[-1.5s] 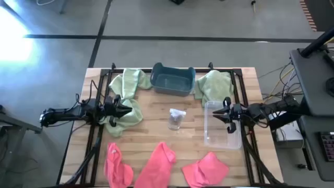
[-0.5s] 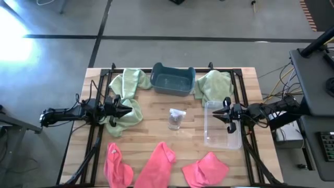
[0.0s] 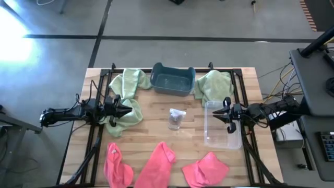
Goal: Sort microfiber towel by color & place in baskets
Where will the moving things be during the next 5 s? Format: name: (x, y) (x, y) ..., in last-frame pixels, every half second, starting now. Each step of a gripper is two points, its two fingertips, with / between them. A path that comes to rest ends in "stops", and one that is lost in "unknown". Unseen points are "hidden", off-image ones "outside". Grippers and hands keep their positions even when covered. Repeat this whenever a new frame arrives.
robot's left gripper: (132, 109)/(132, 110) (132, 109)/(132, 110) (132, 109)/(132, 110) (132, 109)/(132, 110) (132, 109)/(132, 110) (132, 109)/(132, 110) (132, 109)/(132, 110) (132, 109)/(132, 110) (132, 109)/(132, 110) (128, 105)/(128, 107) (122, 101)/(122, 102)
robot's right gripper: (212, 116)/(212, 114) (212, 116)/(212, 114) (212, 116)/(212, 114) (212, 116)/(212, 114) (212, 116)/(212, 114) (213, 115)/(213, 113) (213, 115)/(213, 113) (213, 113)/(213, 111) (213, 112)/(213, 110) (214, 109)/(214, 108) (219, 102)/(219, 100)

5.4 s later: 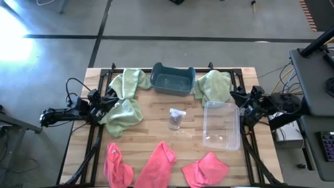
robot's left gripper: (119, 100)/(118, 101) (112, 99)/(111, 100) (119, 106)/(118, 108) (127, 101)/(126, 102) (124, 89)/(124, 91) (118, 75)/(119, 76) (123, 76)/(124, 77) (116, 81)/(117, 83) (116, 84)/(117, 85) (115, 80)/(116, 81) (121, 79)/(122, 80)

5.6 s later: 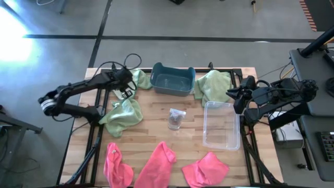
robot's left gripper: (125, 83)/(125, 84) (133, 84)/(135, 86) (130, 81)/(133, 84) (126, 79)/(129, 82) (126, 83)/(129, 86) (128, 83)/(131, 86) (130, 86)/(132, 88) (131, 87)/(132, 87) (133, 88)/(135, 90) (134, 91)/(137, 94) (135, 91)/(138, 94)
robot's right gripper: (222, 95)/(223, 93) (222, 95)/(223, 94) (221, 96)/(222, 94) (219, 97)/(220, 96) (216, 99)/(217, 98) stops

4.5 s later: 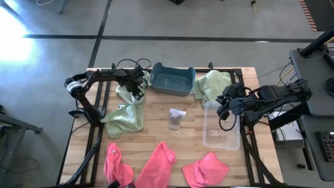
light green microfiber towel: (133, 87) (134, 87) (134, 87) (134, 87) (134, 87) (134, 86) (141, 78) (153, 72) (164, 79) (170, 82) (172, 87)
robot's left gripper: (134, 91)/(137, 94) (135, 91)/(138, 94) (135, 92)/(138, 95) (136, 92)/(137, 93) (136, 92)/(136, 92) (136, 86)/(136, 86) (140, 71)/(140, 71) (153, 59)/(153, 59) (166, 71)/(166, 71) (169, 67)/(170, 69) (164, 72)/(166, 76)

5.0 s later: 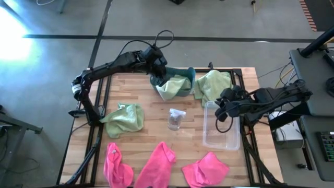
robot's left gripper: (164, 72)/(166, 76) (160, 81)/(161, 86) (140, 83)/(143, 86) (134, 81)/(137, 84) (134, 79)/(136, 82) (134, 79)/(137, 83) (134, 81)/(136, 84) stops
robot's right gripper: (215, 102)/(216, 100) (215, 106)/(216, 104) (219, 97)/(220, 95) (226, 84)/(227, 83) (232, 79)/(234, 78) (235, 75)/(237, 74) (229, 70)/(231, 69) (216, 75)/(218, 74) (210, 80)/(211, 79) (210, 84)/(213, 83) (210, 85)/(214, 84)

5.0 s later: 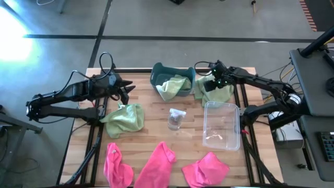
light green microfiber towel: (214, 86) (214, 87) (213, 88) (212, 89) (209, 87) (199, 76) (191, 73) (183, 77) (177, 79) (175, 78) (172, 78)
robot's right gripper: (210, 85)/(214, 84) (208, 89)/(212, 88) (206, 94)/(209, 93) (205, 90)/(206, 90) (204, 82)/(204, 82) (196, 66)/(197, 66) (192, 61)/(192, 60) (176, 67)/(176, 67) (172, 73)/(172, 73) (174, 73)/(176, 71) (187, 77)/(190, 74)

